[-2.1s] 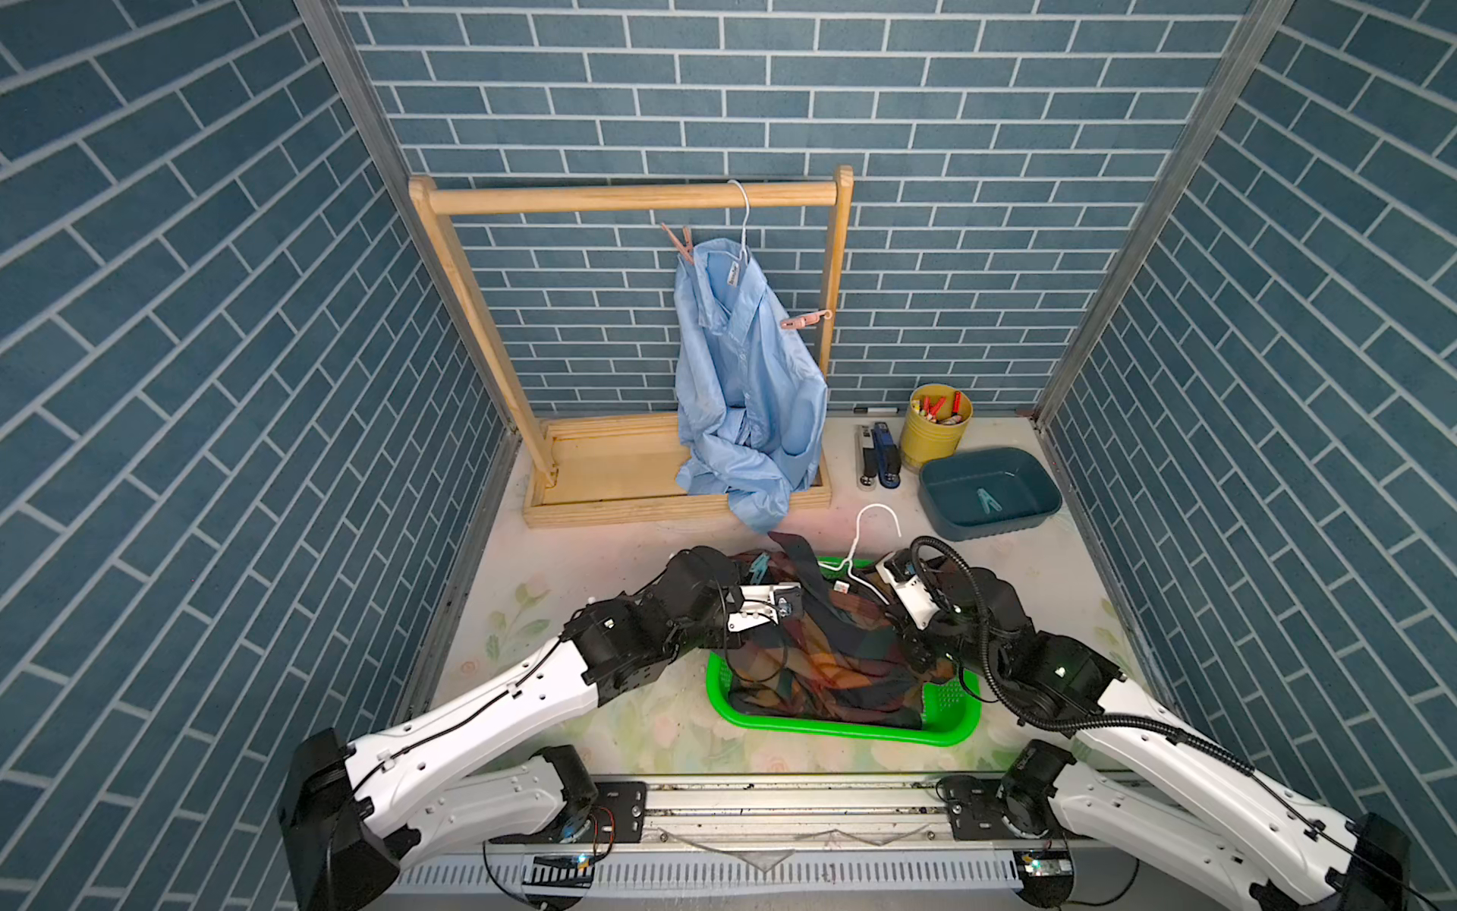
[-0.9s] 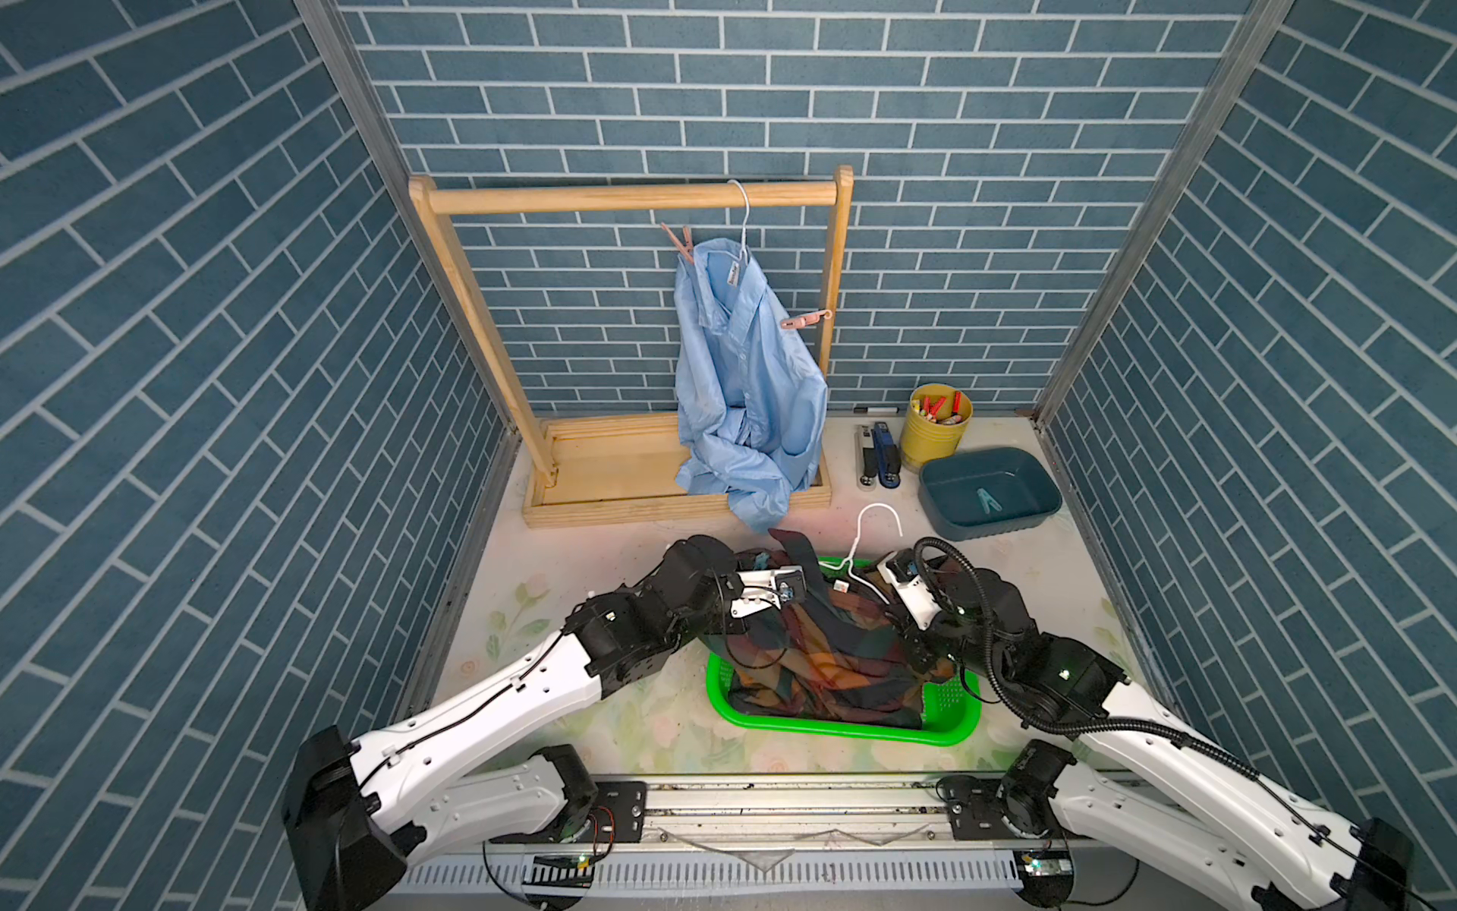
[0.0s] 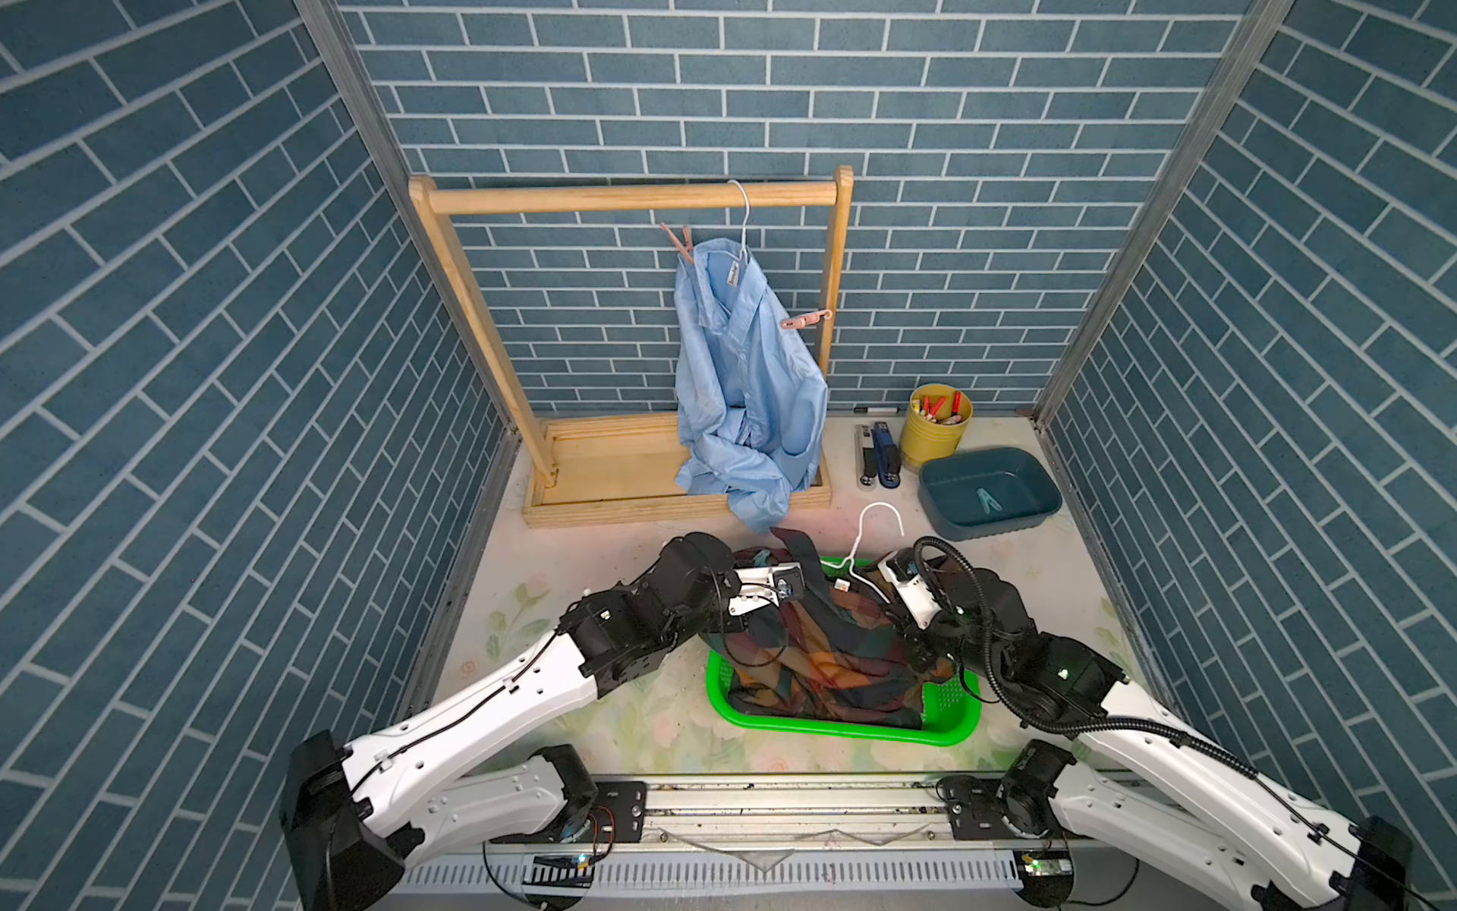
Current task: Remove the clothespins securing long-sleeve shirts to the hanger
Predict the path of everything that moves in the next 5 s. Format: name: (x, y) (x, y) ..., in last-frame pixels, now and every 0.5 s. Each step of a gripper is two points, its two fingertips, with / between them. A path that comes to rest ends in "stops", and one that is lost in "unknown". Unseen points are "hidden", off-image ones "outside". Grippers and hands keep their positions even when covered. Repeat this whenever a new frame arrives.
teal clothespin: (760, 558) (747, 553) (747, 553) (763, 569) (799, 580) (812, 591) stops
robot's left gripper: (751, 563)/(753, 571) (735, 560)/(737, 568) (734, 560)/(737, 567) (755, 568)/(757, 575) (789, 582)/(791, 590) (800, 587)/(801, 595) (798, 592)/(800, 600) stops
robot's right gripper: (881, 608)/(884, 604) (884, 605)/(888, 602) (878, 610)/(909, 595) (883, 597)/(926, 576) (835, 611)/(872, 564) (817, 612)/(844, 559) (815, 607)/(830, 571) (808, 609)/(819, 578) (808, 607)/(813, 588) stops

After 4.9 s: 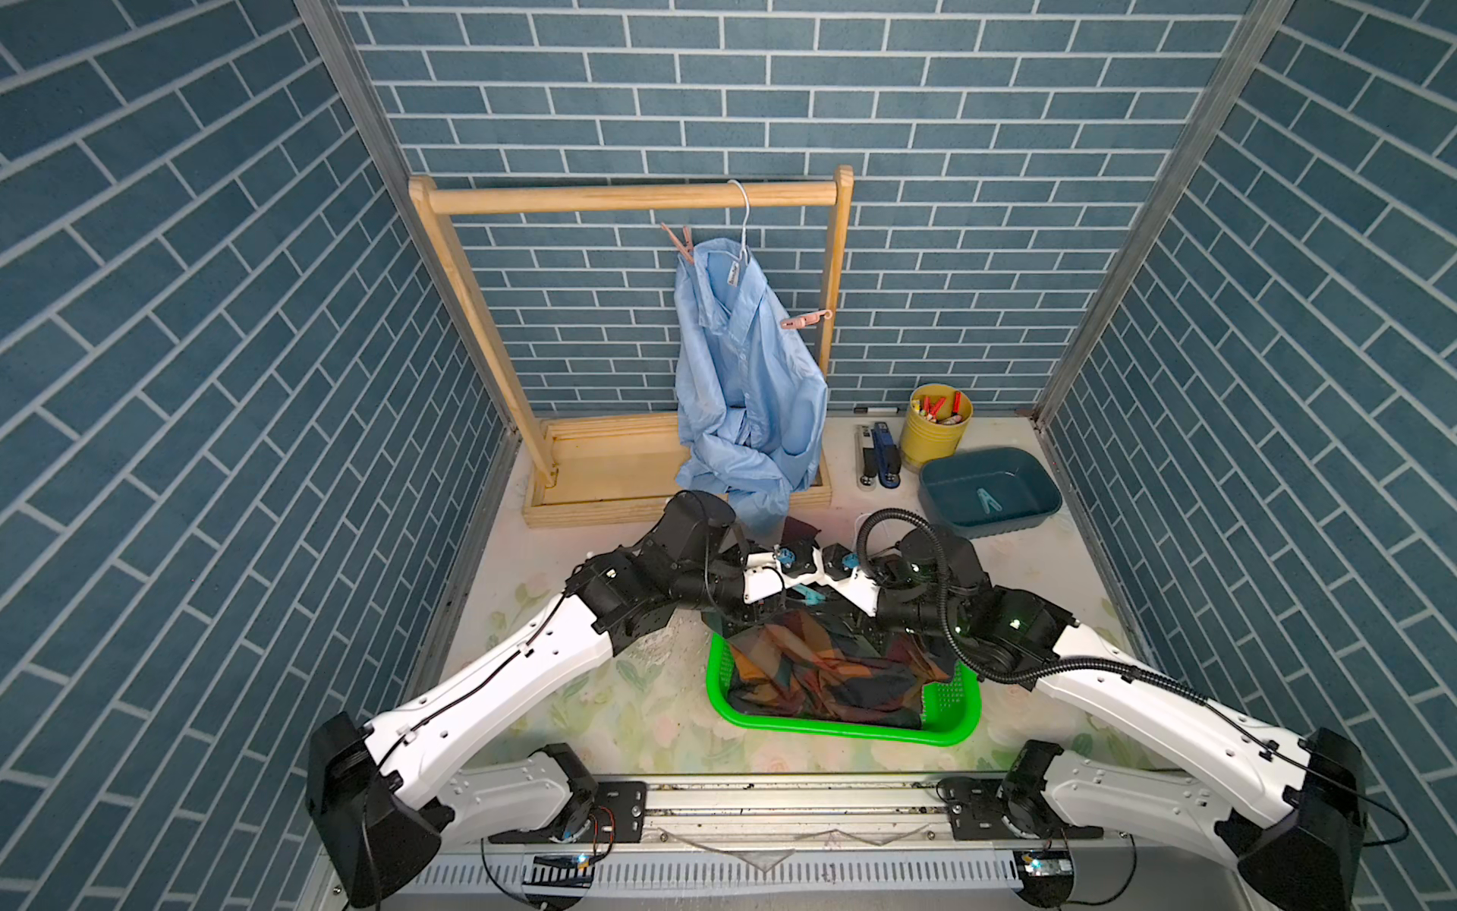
teal clothespin: (808, 594) (808, 594) (813, 591) (845, 542) (883, 483) hidden hidden hidden (997, 487) stops
robot's left gripper: (800, 587)/(803, 607) (800, 581)/(805, 615) (797, 557)/(810, 629) (726, 506)/(767, 567) (709, 523)/(755, 574) (717, 530)/(762, 580) (719, 537)/(763, 588) (721, 536)/(766, 585) (819, 506)/(844, 552) (847, 528)/(860, 555) (844, 543)/(856, 560)
robot's right gripper: (808, 610)/(812, 596) (808, 609)/(811, 598) (810, 607)/(813, 596) (827, 592)/(832, 582) (927, 458)/(937, 457) (992, 459)/(1000, 463) (992, 467)/(1003, 478) (977, 468)/(995, 486) (951, 477)/(976, 488) (952, 549)/(977, 558) (947, 560)/(971, 569)

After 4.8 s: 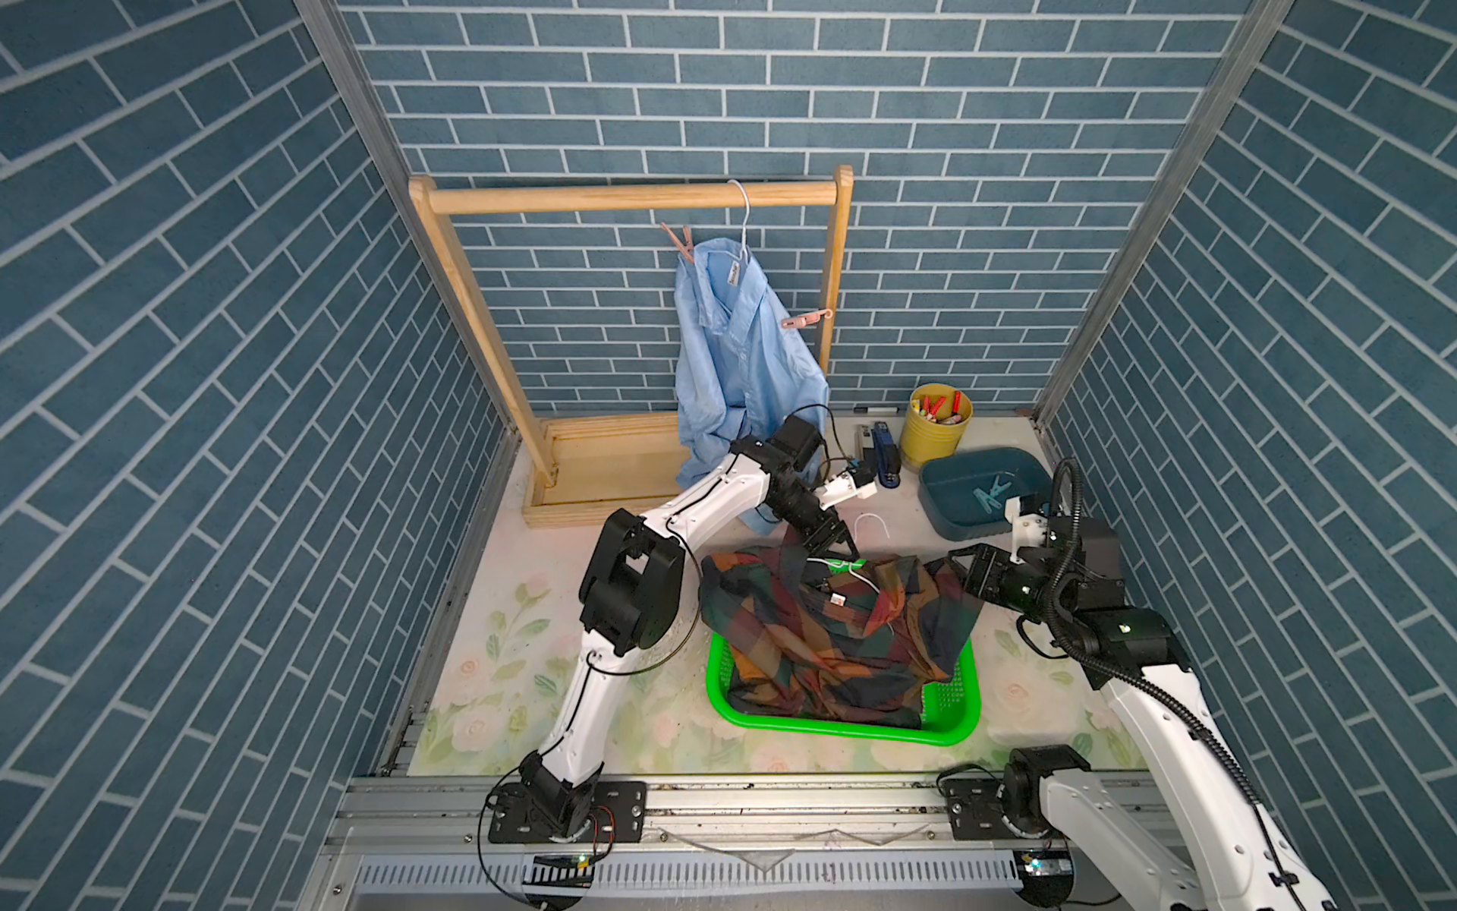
dark plaid shirt: (838, 631) (838, 631) (838, 631) (836, 628) (829, 627) (815, 629) (808, 630) stops
white wire hanger: (847, 578) (847, 578) (847, 578) (845, 574) (836, 570) (818, 565) (807, 562) (800, 559) (790, 560) (777, 563) (769, 564)
robot's left gripper: (845, 540)/(856, 558) (847, 547)/(856, 560) (852, 548)/(858, 556) (857, 552)/(860, 555) (848, 542)/(850, 544) (820, 543)/(822, 546) (810, 546)/(813, 549) (808, 545)/(811, 548) (800, 544)/(803, 547) (786, 551)/(789, 554) (771, 549)/(774, 552)
robot's right gripper: (949, 556)/(973, 565) (944, 564)/(968, 573) (942, 569)/(965, 578) (942, 569)/(965, 577) (940, 574)/(969, 583) (889, 600)/(938, 597) (856, 595)/(901, 590) (841, 590)/(881, 585) (853, 592)/(861, 591) (875, 589)/(878, 589) (893, 584)/(896, 584)

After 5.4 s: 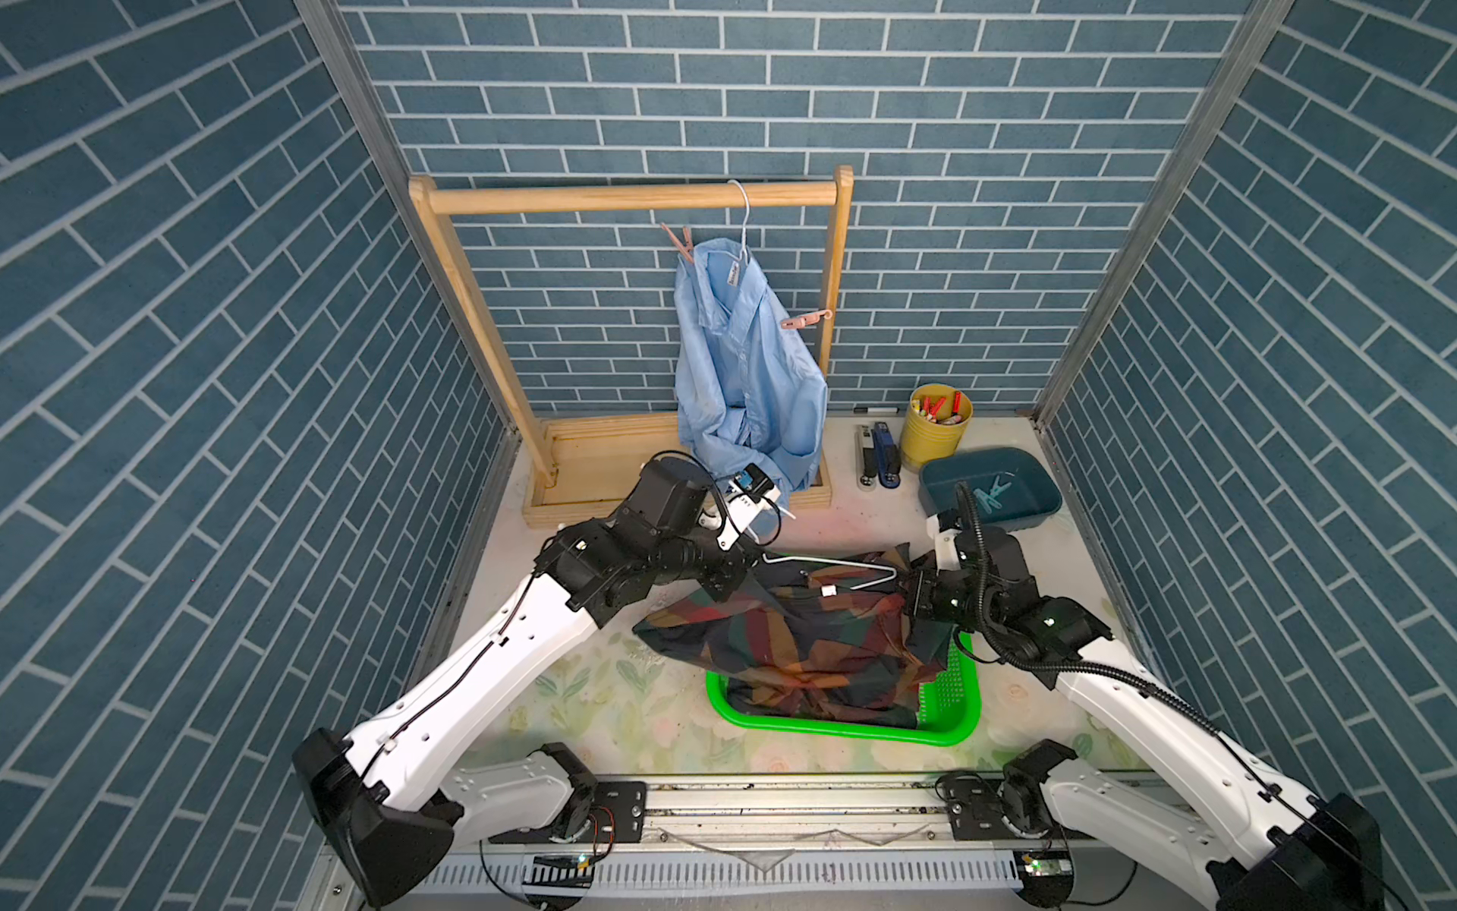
white wire hanger: (763, 563) (772, 551) (817, 549) (846, 549) (876, 568) (888, 587) (888, 593) (893, 603) (911, 609) (933, 600) (941, 597)
robot's left gripper: (757, 548)/(760, 552) (756, 541)/(759, 543) (808, 530)/(811, 532) (832, 519)/(834, 522) (857, 545)/(858, 548) (859, 552)/(860, 555) (862, 549)/(863, 552) (861, 544)/(865, 553) (845, 514)/(856, 539) (753, 515)/(775, 536) (678, 555)/(725, 569)
robot's right gripper: (898, 582)/(900, 582) (898, 587)/(900, 588) (921, 584)/(958, 591) (939, 567)/(973, 567) (890, 571)/(914, 558) (864, 572)/(879, 560) (866, 568)/(869, 566) (870, 568)/(871, 567) (903, 588)/(904, 586) (944, 569)/(945, 567) (938, 568)/(940, 566)

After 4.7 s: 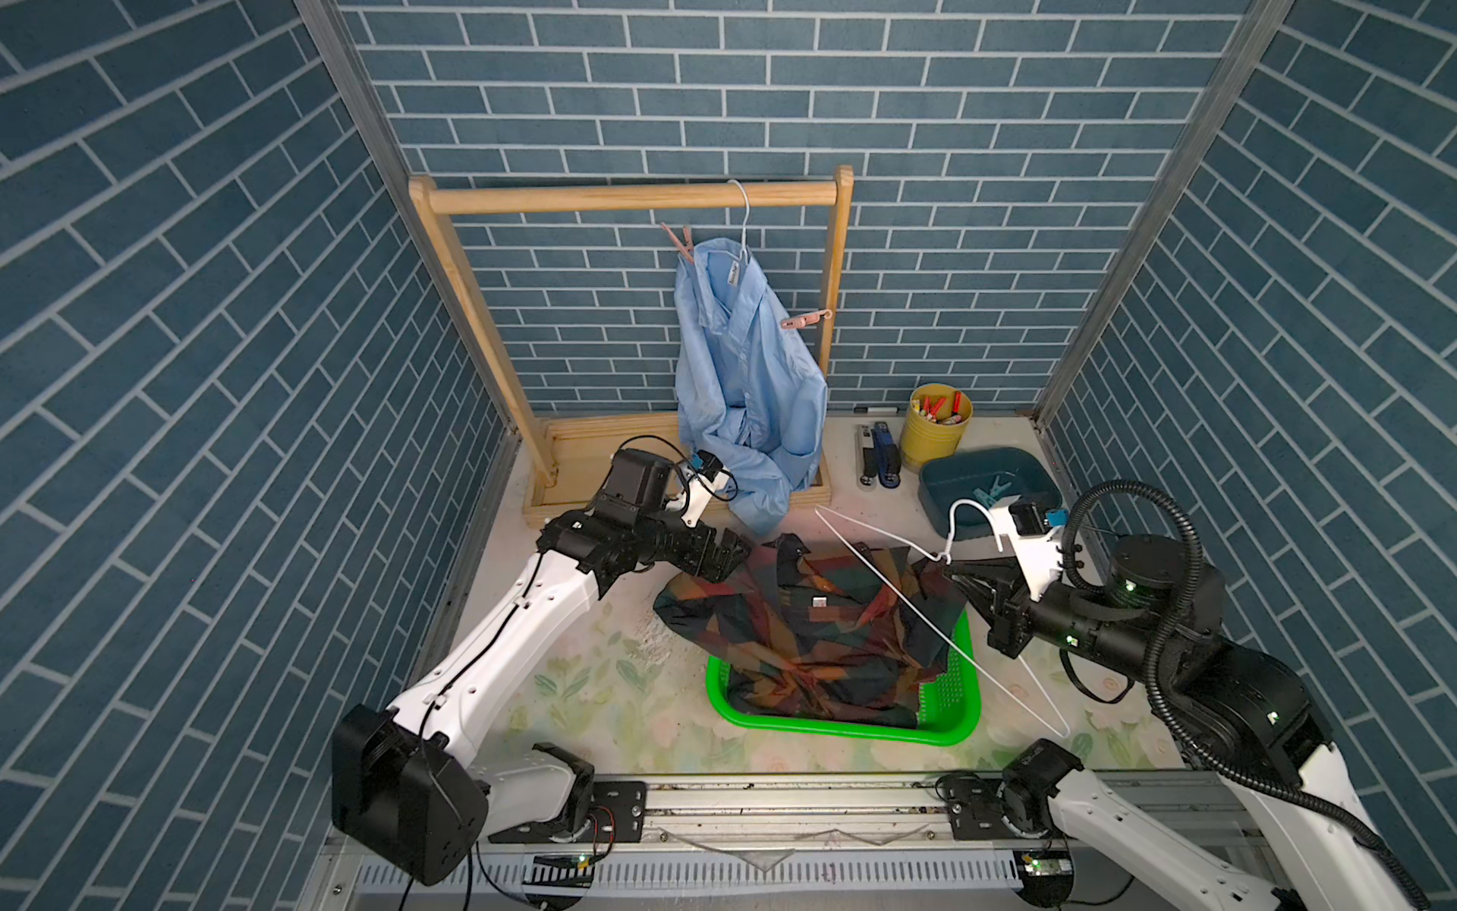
dark plaid shirt: (813, 631) (813, 631) (823, 632) (832, 634) stops
white wire hanger: (943, 597) (940, 597) (951, 587) (961, 577) (972, 567) (948, 574) (898, 589) (879, 595) (873, 591) stops
robot's left gripper: (705, 528)/(750, 552) (679, 572)/(723, 583) (760, 606)/(761, 607) (812, 640)/(813, 641) (808, 637)/(836, 654) (781, 568)/(822, 619) (813, 493)/(829, 562) (855, 516)/(857, 552) (867, 535)/(866, 565) (883, 541)/(882, 564) (881, 551)/(881, 560)
robot's right gripper: (942, 568)/(943, 567) (938, 568)/(939, 566) (935, 565)/(936, 563) (962, 552)/(964, 551) (973, 543)/(975, 542) (953, 544)/(955, 543) (894, 568)/(895, 566) (883, 575)/(884, 573) (876, 571)/(877, 569) stops

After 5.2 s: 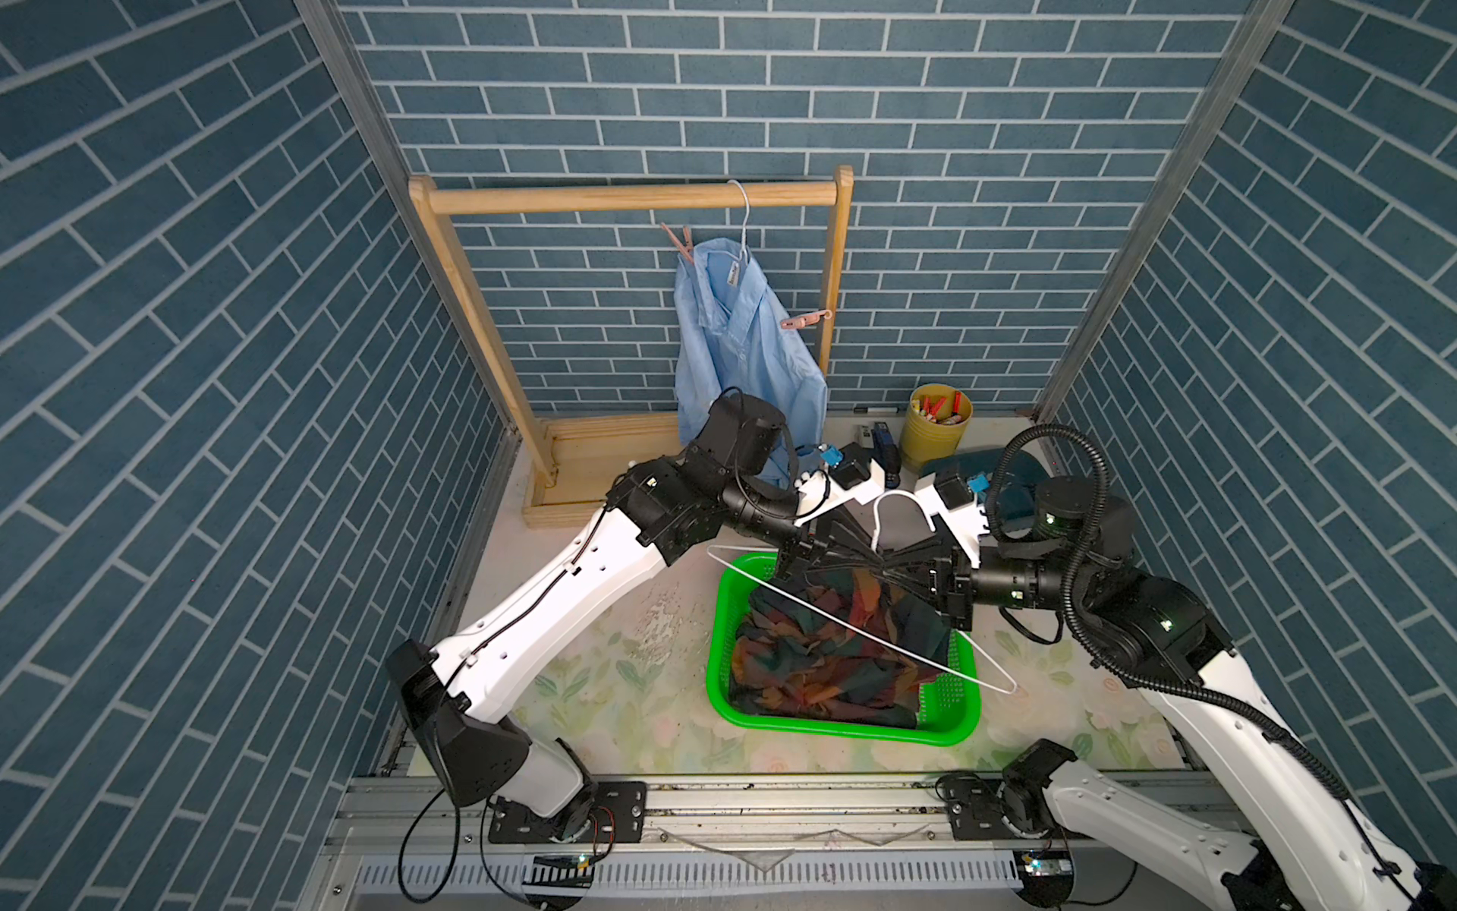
white wire hanger: (867, 588) (854, 582) (751, 495) (604, 380) (561, 319) (554, 310) (550, 308) stops
robot's left gripper: (880, 554)/(880, 562) (873, 550)/(874, 555) (798, 476)/(801, 479) (605, 315)/(610, 315) (564, 251)/(568, 250) (542, 242)/(546, 241) (546, 255)/(551, 253) (526, 282)/(573, 270) (458, 290)/(538, 270) (482, 395)/(565, 383) (622, 508)/(678, 531)
robot's right gripper: (871, 570)/(872, 568) (870, 599)/(880, 556) (893, 598)/(911, 540) (890, 575)/(917, 521) (871, 574)/(898, 527) (857, 570)/(884, 528) (854, 568)/(881, 527) (856, 574)/(883, 533) (857, 533)/(896, 502) (806, 393)/(853, 378) (783, 345)/(809, 338)

